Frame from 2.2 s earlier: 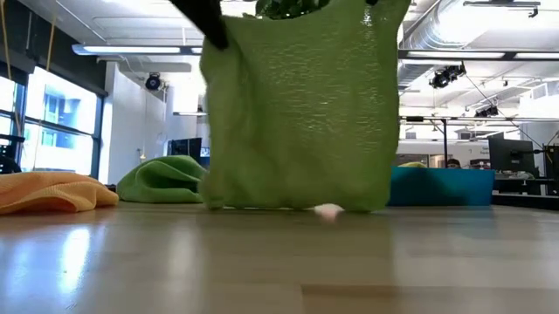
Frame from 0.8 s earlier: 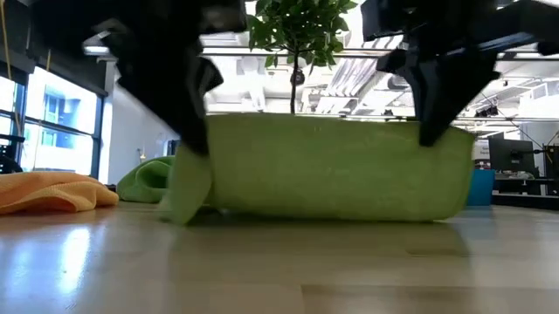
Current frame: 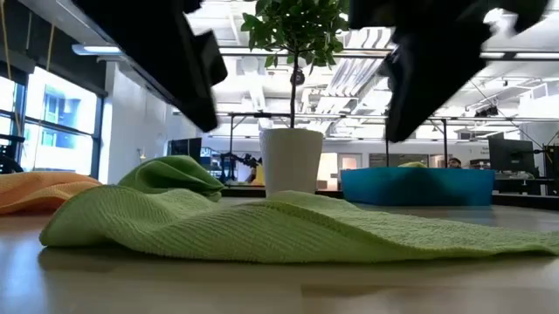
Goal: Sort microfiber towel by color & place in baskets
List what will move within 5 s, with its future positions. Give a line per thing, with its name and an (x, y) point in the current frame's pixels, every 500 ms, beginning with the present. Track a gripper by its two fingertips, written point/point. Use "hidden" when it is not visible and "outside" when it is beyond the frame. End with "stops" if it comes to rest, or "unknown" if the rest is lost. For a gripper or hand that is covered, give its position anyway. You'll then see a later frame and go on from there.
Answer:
light green microfiber towel: (284, 229) (284, 229) (284, 229) (284, 229) (293, 227) (319, 227) (339, 226) (341, 225) (341, 225) (341, 225) (330, 226)
robot's left gripper: (219, 109)/(205, 84) (200, 155)/(198, 152) (204, 155)/(203, 153) (197, 163)/(199, 161) (165, 212)/(171, 213) (207, 205)/(207, 210) (212, 207)/(214, 209) (226, 183)/(229, 182) (248, 174)/(252, 172) (238, 169)/(244, 168) (211, 206)/(218, 207)
robot's right gripper: (397, 140)/(391, 142) (349, 186)/(349, 185) (424, 194)/(416, 202) (344, 183)/(341, 181) (339, 194)/(338, 192) (390, 222)/(388, 220) (411, 217)/(408, 214) (401, 185)/(400, 184) (387, 207)/(388, 206) (386, 219)/(387, 217) (386, 219)/(386, 217)

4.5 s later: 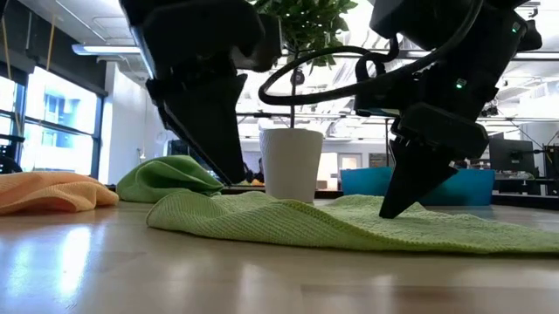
light green microfiber towel: (341, 225) (330, 226) (321, 228) (319, 229) (319, 229) (319, 229) (319, 229) (319, 229) (319, 230) (319, 231) (314, 230)
robot's left gripper: (238, 169)/(244, 168) (211, 206)/(218, 207) (107, 209)/(93, 202) (166, 154)/(147, 137) (200, 152)/(163, 144) (180, 191)/(142, 192) (161, 225)/(137, 234) (153, 228)/(150, 230) stops
robot's right gripper: (386, 219)/(387, 217) (386, 219)/(386, 217) (386, 220)/(386, 218) (386, 221)/(386, 219) (386, 221)/(386, 219) (386, 221)/(386, 219) (388, 222)/(387, 220) (429, 145)/(423, 151) outside outside outside

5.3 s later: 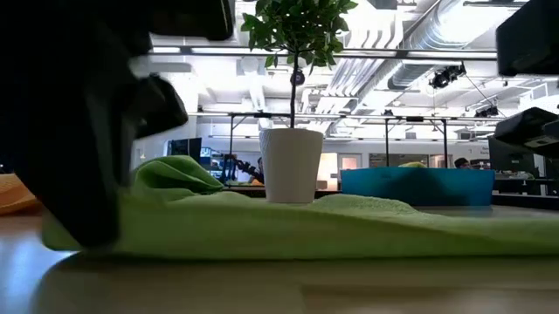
light green microfiber towel: (310, 229) (303, 180) (308, 198) (321, 209) (321, 207) (319, 201) (320, 205) (323, 211) (323, 211) (299, 214) (297, 214)
robot's left gripper: (110, 212)/(109, 212) (76, 62)/(75, 61) (153, 155)/(153, 155) (192, 165)/(192, 165) (217, 166)/(217, 166) (230, 147)/(230, 147) (234, 149)/(235, 150) (221, 148)/(222, 148) (200, 191)/(197, 192) (167, 209)/(165, 204) (207, 175)/(211, 161)
robot's right gripper: outside outside (509, 168)/(509, 168) (441, 181)/(441, 181) (413, 182)/(413, 182) (417, 183)/(417, 183) (410, 183)/(408, 182) (406, 166)/(405, 168) (437, 180)/(438, 184) (460, 189)/(463, 191) (492, 177)/(506, 185)

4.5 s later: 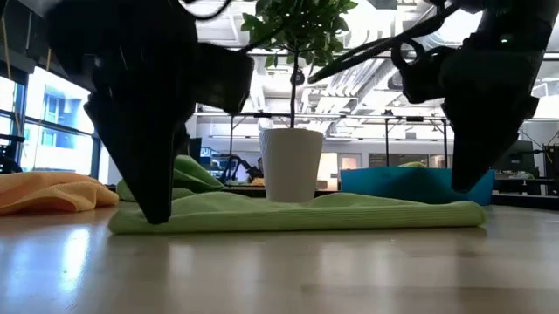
light green microfiber towel: (299, 214) (297, 214) (295, 214) (304, 215) (343, 211) (382, 207) (390, 202) (350, 198) (305, 198) (268, 200) (230, 202)
robot's left gripper: (167, 209)/(165, 204) (207, 175)/(211, 161) (174, 198)/(174, 200) (193, 201)/(195, 200) (204, 200)/(210, 197) (234, 149)/(244, 132) outside outside outside outside outside
robot's right gripper: (460, 189)/(463, 191) (492, 177)/(506, 185) (469, 188)/(505, 210) (441, 199)/(472, 222) (453, 214)/(460, 219) (480, 184)/(480, 184) (432, 141)/(432, 141) (354, 142)/(354, 142) (367, 112)/(367, 112) (265, 102)/(265, 102) (206, 141)/(206, 141)

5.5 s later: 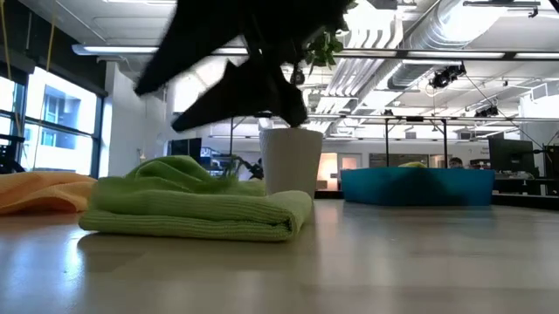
light green microfiber towel: (197, 209) (197, 209) (196, 209) (190, 209) (235, 175) (365, 91) (418, 58) (424, 75) (441, 107) (438, 144) (409, 163)
robot's right gripper: (149, 95)/(181, 126) (208, 137)/(226, 146) (175, 211)/(199, 205) (193, 279)/(207, 261) (224, 242)/(224, 242) (364, 49)/(364, 49) (437, 21)/(437, 21) (406, 46)/(406, 46) (424, 84)/(424, 84) (423, 119)/(423, 119) (386, 155)/(386, 155)

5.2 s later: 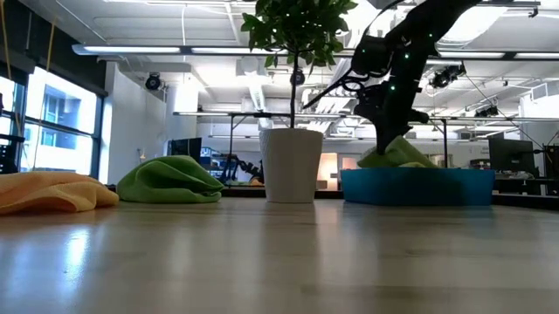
darker green microfiber towel: (169, 181) (169, 181) (169, 181) (169, 181) (179, 173) (189, 164) (199, 155) (214, 136) (230, 125) (248, 127) (265, 129)
robot's left gripper: outside outside (212, 81)/(214, 77) (169, 160)/(173, 161) (160, 172)/(163, 173) (181, 161)/(181, 160) (222, 78)/(222, 78) (241, 3)/(241, 3) outside outside (188, 9)/(188, 9)
robot's right gripper: (380, 156)/(382, 156) (382, 132)/(392, 134) (398, 88)/(408, 93) (396, 75)/(406, 81) (397, 72)/(407, 78) (368, 53)/(375, 61) (312, 85)/(317, 89) (256, 64)/(262, 76) (288, 108)/(292, 112) (312, 129)/(315, 130) (348, 124)/(348, 124)

